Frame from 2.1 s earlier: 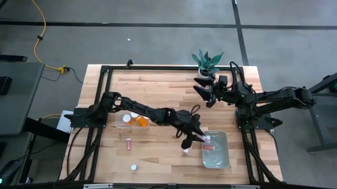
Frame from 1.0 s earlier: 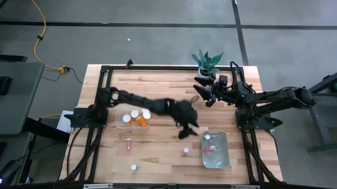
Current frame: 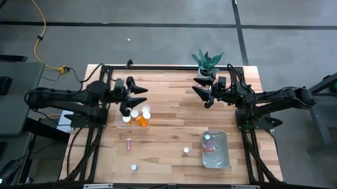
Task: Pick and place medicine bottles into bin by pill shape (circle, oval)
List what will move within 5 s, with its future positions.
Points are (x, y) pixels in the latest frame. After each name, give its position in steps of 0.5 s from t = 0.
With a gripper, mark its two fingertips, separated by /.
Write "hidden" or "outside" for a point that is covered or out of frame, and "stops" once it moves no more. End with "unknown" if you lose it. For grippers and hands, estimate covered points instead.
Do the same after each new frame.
pink medicine bottle with white cap: (186, 150) (186, 150) (186, 150) (186, 150) (186, 150) hidden hidden hidden (182, 112) (173, 97) (189, 113)
robot's left gripper: (148, 91)/(147, 98) (145, 89)/(144, 97) (145, 89)/(144, 97) (145, 88)/(144, 96) (145, 88)/(144, 96) (145, 88)/(144, 96) (145, 88)/(144, 96) (145, 88)/(144, 96) (147, 91)/(147, 99) (157, 93)/(158, 101) (158, 92)/(159, 100)
robot's right gripper: (192, 86)/(194, 79) (191, 88)/(193, 80) (186, 97)/(187, 89) (191, 141)/(190, 132) (188, 155)/(186, 146) (187, 156)/(185, 148) (186, 154)/(185, 148) (189, 147)/(188, 144) (184, 109)/(185, 105) (175, 98)/(175, 94) (182, 107)/(182, 104)

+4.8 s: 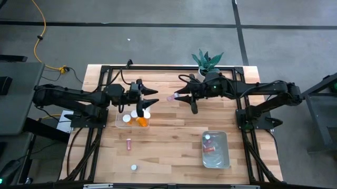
pink medicine bottle with white cap: (173, 97) (206, 131) (212, 142) (214, 143) stops
robot's left gripper: (158, 92)/(159, 99) (158, 92)/(159, 100) (158, 92)/(159, 99) (158, 92)/(159, 99) (148, 85)/(148, 93) (145, 90)/(145, 97) (147, 93)/(146, 101) (147, 94)/(147, 103) (137, 128)/(133, 136) (131, 147)/(124, 152) (132, 146)/(127, 149)
robot's right gripper: (175, 98)/(175, 94) (211, 137)/(211, 134) (217, 144)/(217, 141) (214, 146)/(216, 139) (196, 129)/(197, 121) (181, 103)/(182, 95) stops

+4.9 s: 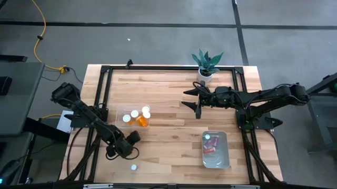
pink medicine bottle with white cap: hidden hidden (141, 136) (160, 105) (172, 95) (176, 95) (178, 95) (179, 96) (189, 97) (198, 122) (207, 148)
robot's left gripper: (132, 146)/(126, 149) (134, 146)/(131, 148) (142, 140)/(139, 143) (161, 97)/(161, 101) (174, 92)/(174, 95) (177, 90)/(177, 93) (179, 92)/(179, 95) (179, 92)/(179, 95) (169, 81)/(169, 87) (153, 79)/(152, 85) (151, 79)/(151, 85)
robot's right gripper: (181, 102)/(183, 93) (181, 102)/(183, 93) (181, 102)/(183, 94) (181, 109)/(182, 101) (175, 104)/(177, 96) (175, 104)/(176, 96) (175, 101)/(176, 96) (175, 100)/(176, 98) (186, 100)/(187, 97) (210, 147)/(210, 145) (214, 158)/(215, 152)

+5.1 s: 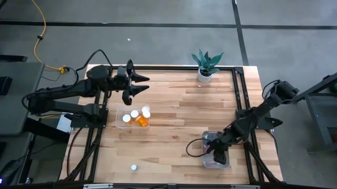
medicine bottle with bluish-white cap: (134, 167) (134, 167) (134, 167) hidden hidden hidden hidden hidden (175, 132) (201, 143) (208, 148)
robot's left gripper: (150, 79)/(149, 86) (143, 105)/(141, 111) (135, 154)/(130, 162) (139, 168)/(135, 176) (136, 164)/(133, 171) (137, 165)/(133, 171) (136, 166)/(134, 170) (147, 150)/(146, 154) (175, 124)/(174, 129) (200, 141)/(199, 145) (207, 145)/(206, 150)
robot's right gripper: (214, 159)/(215, 153) (193, 131)/(195, 125) (188, 118)/(190, 111) (188, 118)/(190, 111) (189, 116)/(191, 109) (189, 116)/(192, 109) (189, 116)/(192, 109) (189, 126)/(190, 119) (192, 131)/(192, 122) (194, 116)/(195, 106) (194, 114)/(196, 104)

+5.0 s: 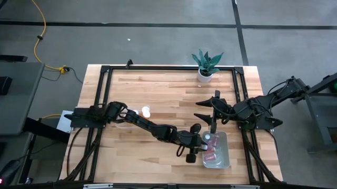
robot's left gripper: (207, 146)/(207, 150) (193, 131)/(192, 140) (160, 106)/(161, 115) (132, 97)/(132, 98) (126, 101)/(126, 101) (131, 104)/(131, 104) stops
robot's right gripper: (194, 114)/(196, 104) (195, 111)/(197, 101) (198, 108)/(200, 98) (198, 106)/(200, 98) (200, 111)/(200, 111) (210, 115)/(210, 115) (212, 108)/(212, 108) (213, 105)/(213, 105) (211, 106)/(211, 106) stops

